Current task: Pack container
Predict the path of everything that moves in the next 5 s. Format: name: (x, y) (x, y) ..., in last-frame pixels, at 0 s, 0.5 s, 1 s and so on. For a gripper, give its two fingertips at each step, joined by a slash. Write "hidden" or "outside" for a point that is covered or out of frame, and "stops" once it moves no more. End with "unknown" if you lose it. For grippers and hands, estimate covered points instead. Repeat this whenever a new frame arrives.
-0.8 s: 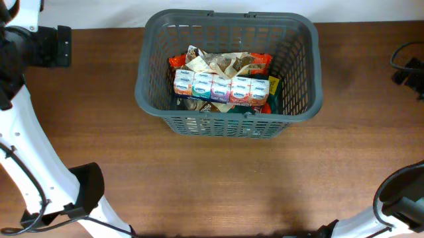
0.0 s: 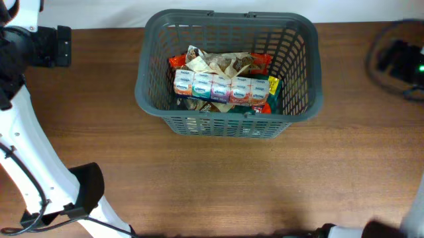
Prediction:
robot's left gripper: (8, 33)/(64, 40) (8, 33)/(64, 40) (9, 33)/(64, 40) (9, 33)/(64, 40) (9, 33)/(64, 40) (9, 34)/(64, 41) (31, 120)/(90, 125) (107, 147)/(144, 149) (120, 155)/(154, 157) stops
robot's right gripper: (375, 53)/(414, 67) (361, 34)/(418, 35) (331, 131)/(372, 137) (319, 145)/(356, 150) (314, 148)/(349, 154) stops

